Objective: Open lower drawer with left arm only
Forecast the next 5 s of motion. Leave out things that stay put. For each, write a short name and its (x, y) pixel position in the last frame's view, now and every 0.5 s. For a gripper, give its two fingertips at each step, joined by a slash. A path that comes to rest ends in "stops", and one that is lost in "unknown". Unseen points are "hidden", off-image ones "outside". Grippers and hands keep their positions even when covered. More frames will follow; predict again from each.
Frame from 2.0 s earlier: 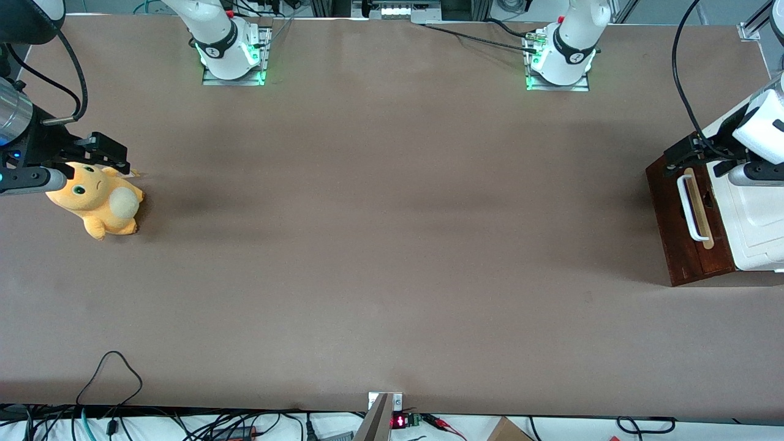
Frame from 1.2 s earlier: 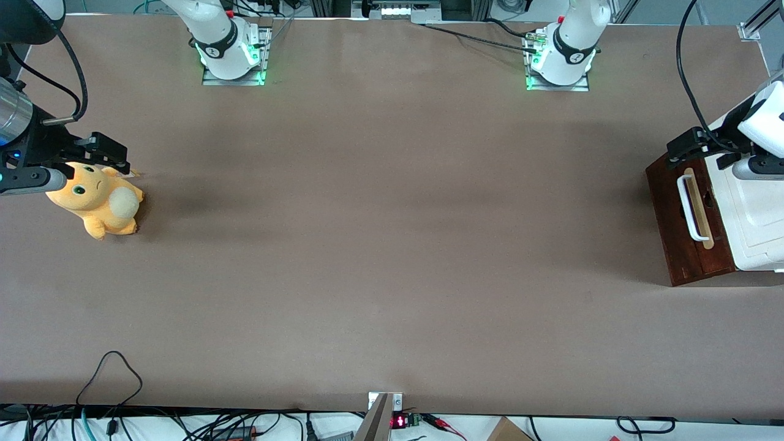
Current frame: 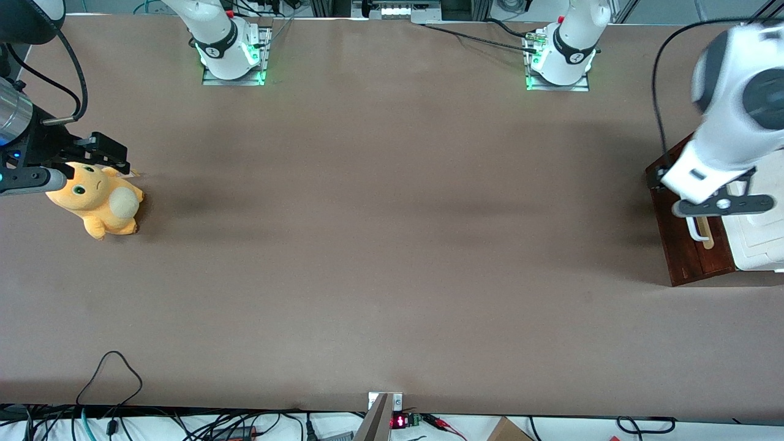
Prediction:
gripper: (661, 188)/(713, 184) (654, 202)/(699, 191) (653, 210)/(690, 200) (653, 212)/(688, 203) (666, 213)/(698, 206) (685, 211)/(715, 203) (689, 212)/(719, 204) (696, 212)/(726, 205) (696, 212)/(726, 205) (696, 213)/(725, 205) (677, 217)/(703, 212)

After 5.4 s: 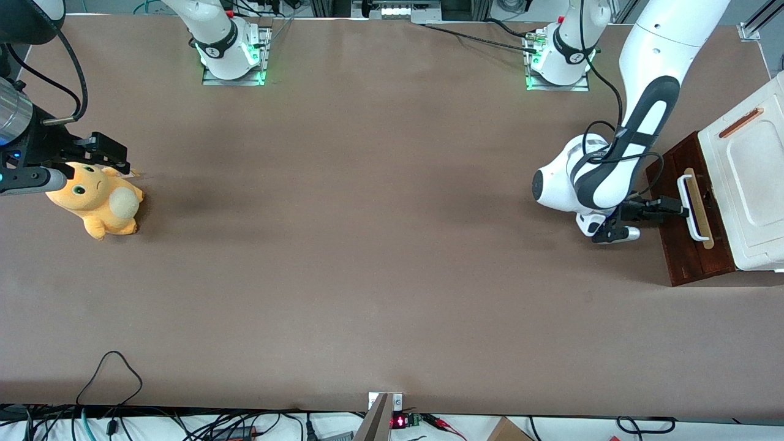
wooden drawer with white handle: (728, 207) (728, 207) (728, 207) (728, 207) (727, 207) (726, 207) (724, 207) (687, 208) stops
gripper: (665, 218)/(689, 213) (677, 206)/(700, 197) (684, 206)/(705, 197) (688, 206)/(704, 198) (695, 205)/(706, 200) (695, 205)/(701, 202) (691, 206)/(696, 203) (650, 208)/(655, 205) (642, 212)/(654, 207) (602, 215)/(639, 204) (600, 190)/(648, 181)

